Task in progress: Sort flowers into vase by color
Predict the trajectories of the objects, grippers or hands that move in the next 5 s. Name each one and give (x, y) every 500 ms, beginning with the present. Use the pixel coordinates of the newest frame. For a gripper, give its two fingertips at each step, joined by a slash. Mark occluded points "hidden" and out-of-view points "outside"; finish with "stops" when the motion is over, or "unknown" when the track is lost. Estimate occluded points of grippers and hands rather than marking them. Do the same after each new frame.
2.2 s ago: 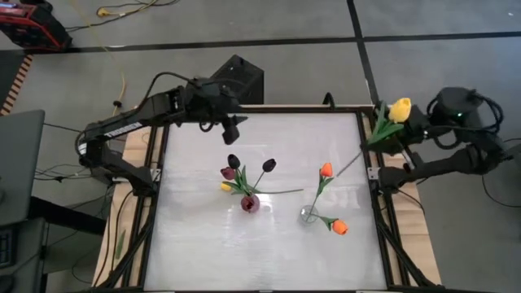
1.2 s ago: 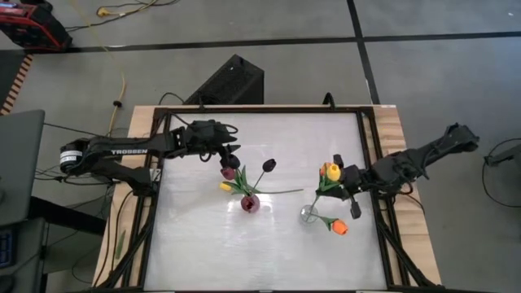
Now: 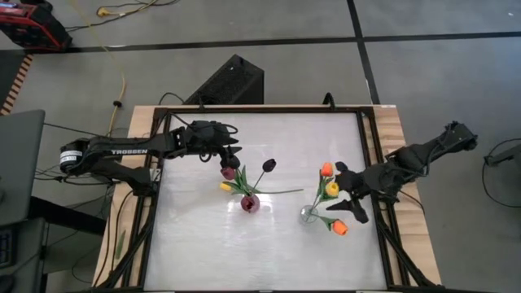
yellow tulip: (324, 197) (326, 211) (327, 217) stops
yellow tulip: (252, 190) (252, 190) (252, 190) (250, 186) (242, 170) (240, 138) (237, 106) (247, 110) (251, 119) (262, 125) (299, 144)
robot's left gripper: (239, 142)/(242, 148) (240, 149)/(242, 155) (239, 177)/(239, 183) (234, 185)/(233, 192) (227, 177)/(227, 177) (224, 136)/(224, 137) (229, 115)/(229, 115) (244, 126)/(244, 126) (244, 130)/(244, 131) (243, 122)/(244, 127) (224, 99)/(227, 106)
robot's right gripper: (326, 209)/(323, 197) (339, 203)/(338, 191) (342, 196)/(343, 185) (343, 196)/(343, 184) (352, 193)/(353, 181) (338, 137)/(340, 123) (299, 94)/(300, 83) (262, 91)/(257, 87) (261, 86)/(257, 84) (267, 97)/(267, 97) (326, 127)/(326, 126)

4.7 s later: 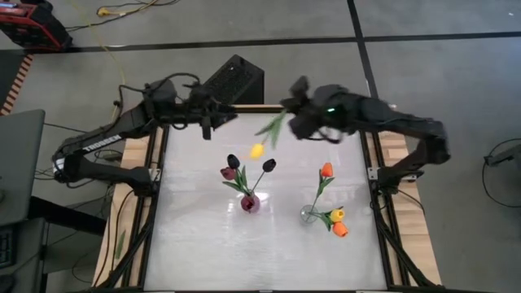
yellow tulip: (327, 216) (327, 216) (327, 217) (325, 218) (321, 219) (317, 220) stops
yellow tulip: (272, 131) (318, 152) (344, 182) (335, 211) (322, 218) (311, 218) (308, 216) (292, 211) (290, 202) stops
robot's left gripper: (236, 108)/(237, 114) (228, 105)/(231, 112) (231, 138)/(233, 146) (228, 145)/(230, 152) (228, 146)/(230, 154) (229, 149)/(230, 157) (229, 151)/(230, 158) (229, 151)/(230, 158) (229, 151)/(230, 159) (227, 150)/(228, 158) (222, 152)/(224, 160)
robot's right gripper: (281, 103)/(281, 103) (346, 141)/(346, 141) (338, 192)/(338, 192) (321, 209)/(321, 208) (312, 215)/(312, 214) (305, 214)/(305, 214) (307, 212)/(306, 208) (315, 208)/(313, 195) (332, 197)/(327, 184) (354, 236)/(343, 224) (338, 250)/(336, 245)

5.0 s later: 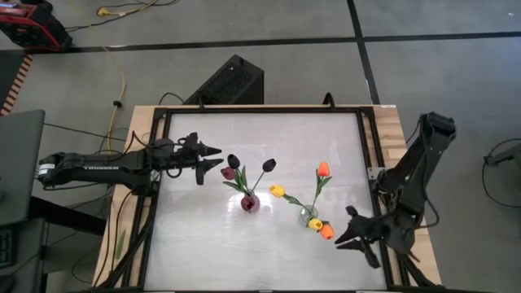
robot's left gripper: (222, 152)/(224, 160) (221, 162)/(221, 168) (213, 163)/(213, 163) (206, 163)/(206, 163) (207, 166)/(207, 166) (208, 169)/(208, 169) (208, 172)/(208, 172) (206, 171)/(206, 171) (204, 177)/(204, 177) stops
robot's right gripper: (338, 250)/(336, 245) (321, 217)/(321, 217) (314, 182)/(314, 181) (318, 158)/(318, 158) (320, 160)/(320, 160) (319, 160)/(319, 160) (322, 161)/(322, 161) stops

